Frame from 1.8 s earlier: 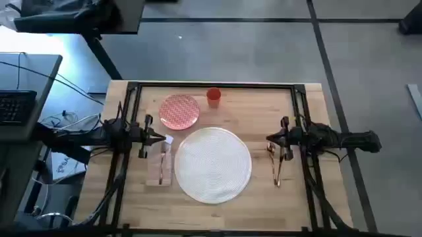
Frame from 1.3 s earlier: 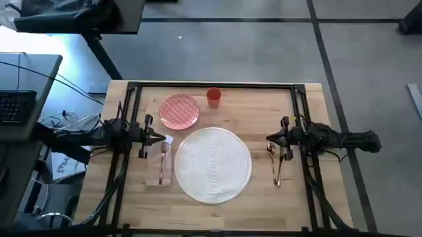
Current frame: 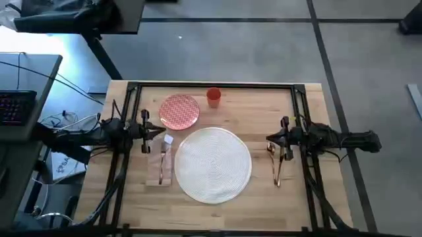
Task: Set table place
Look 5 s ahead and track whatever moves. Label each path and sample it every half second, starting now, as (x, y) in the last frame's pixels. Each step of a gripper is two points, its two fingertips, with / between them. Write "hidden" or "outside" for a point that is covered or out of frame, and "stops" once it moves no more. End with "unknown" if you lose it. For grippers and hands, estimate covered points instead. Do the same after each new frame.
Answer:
copper fork: (162, 163) (162, 163) (162, 163) (162, 163) (162, 163) (163, 163) (163, 163) (183, 153) (211, 125) (213, 117) (214, 117)
left gripper: (166, 128)/(166, 130) (166, 114)/(166, 116) (190, 151)/(189, 153) (167, 155)/(160, 157) (168, 155)/(155, 157) (167, 156)/(159, 157) (166, 157)/(163, 157) (185, 151)/(182, 151) (212, 120)/(212, 122) (214, 111)/(214, 113) (214, 109)/(214, 111)
right gripper: (266, 137)/(266, 139) (266, 137)/(266, 139) (266, 137)/(266, 139) (266, 137)/(266, 139) (266, 137)/(266, 139) (266, 137)/(266, 139) (266, 137)/(266, 139) (266, 137)/(266, 139) (268, 133)/(268, 135) (266, 117)/(266, 118) (248, 117)/(249, 120)

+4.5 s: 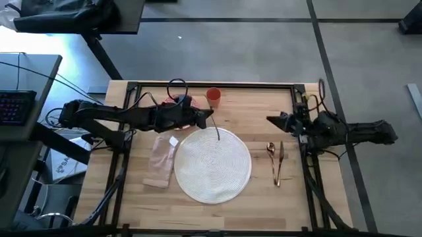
copper fork: (213, 117) (214, 117) (214, 117) (217, 115) (225, 108) (235, 112) (249, 135) (264, 158) (265, 163) stops
right gripper: (266, 117)/(266, 118) (248, 117)/(249, 120) (230, 118)/(231, 122) (217, 118)/(218, 122) (224, 111)/(225, 114) (234, 116)/(235, 118) (249, 137)/(250, 139) (263, 159)/(265, 159) (264, 164)/(267, 164) stops

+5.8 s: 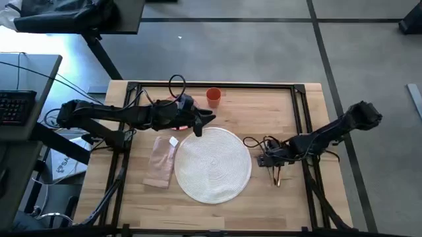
copper fork: (268, 162) (263, 168) (262, 168) (262, 165) (261, 161) (261, 157) (260, 157) (258, 168) stops
left gripper: (214, 111)/(216, 116) (214, 111)/(216, 116) (214, 112)/(216, 117) (214, 112)/(216, 117) (214, 112)/(216, 117) (214, 112)/(216, 117) (214, 113)/(216, 117) (213, 115)/(215, 119) (209, 122)/(211, 125) (206, 127)/(207, 129) (205, 128)/(206, 130)
right gripper: (266, 163)/(269, 164) (262, 165)/(264, 165) (261, 165)/(264, 166) (260, 161)/(263, 161) (260, 158)/(262, 159) (259, 156)/(261, 158) (257, 155)/(260, 157) (256, 159)/(261, 161) (256, 159)/(262, 161) (256, 160)/(262, 162) (255, 162)/(260, 164)

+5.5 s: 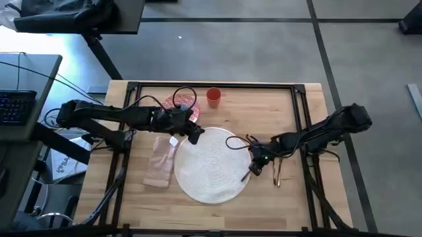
copper fork: (256, 165) (260, 165) (264, 165) (269, 168) stops
round white placemat: (213, 165) (216, 166) (220, 167) (222, 168) (222, 168) (212, 168) (208, 168) (215, 167) (219, 165) (223, 161) (226, 158)
left gripper: (204, 129)/(205, 131) (203, 129)/(204, 131) (202, 130)/(203, 132) (202, 130)/(203, 132) (191, 139)/(190, 141) (174, 151)/(170, 152) (166, 155)/(162, 156) (166, 156)/(161, 157) (166, 158)/(161, 159) stops
right gripper: (255, 164)/(258, 166) (258, 164)/(262, 166) (262, 165)/(266, 167) (267, 167)/(271, 168) (259, 166)/(264, 168) (241, 164)/(246, 166) (237, 163)/(241, 165) (242, 162)/(246, 164) (243, 157)/(246, 159) (242, 151)/(245, 153) (241, 146)/(245, 148)

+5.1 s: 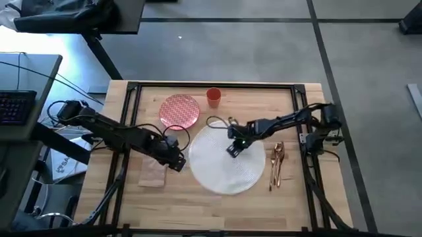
pink cloth napkin: (154, 163) (154, 163) (154, 163) (154, 163) (154, 163) (157, 163) (164, 165) (181, 171) stops
round white placemat: (227, 157) (241, 139) (255, 121) stops
left gripper: (167, 161)/(162, 162) (166, 161)/(162, 162) (166, 161)/(162, 162) (165, 154)/(152, 155) (163, 151)/(150, 151) (166, 152)/(158, 152) (176, 153)/(173, 155) (186, 149)/(177, 152) (183, 163)/(171, 165) (169, 182)/(159, 176) (167, 194)/(161, 178)
right gripper: (241, 145)/(245, 147) (252, 124)/(255, 126) (262, 103)/(265, 105) (250, 119)/(256, 122) (250, 126)/(256, 129) (251, 127)/(257, 129) (251, 128)/(256, 130) (231, 133)/(232, 138) (230, 143)/(229, 152) (232, 147)/(231, 155) (233, 148)/(231, 156)

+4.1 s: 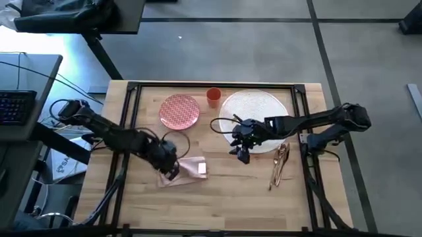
pink cloth napkin: (181, 171) (181, 171) (181, 171) (190, 169) (198, 164) (203, 159) (204, 161) stops
left gripper: (177, 168)/(165, 170) (167, 186)/(157, 178) (167, 196)/(162, 178) (178, 179)/(175, 173) (191, 168)/(189, 166) (201, 162)/(200, 160) (200, 165)/(199, 163) stops
right gripper: (230, 144)/(229, 153) (233, 147)/(231, 156) (233, 148)/(231, 156) (233, 149)/(231, 156) (229, 153)/(227, 161) (222, 159)/(221, 167) (214, 161)/(213, 168) (207, 163)/(206, 169) (202, 165)/(202, 169) stops

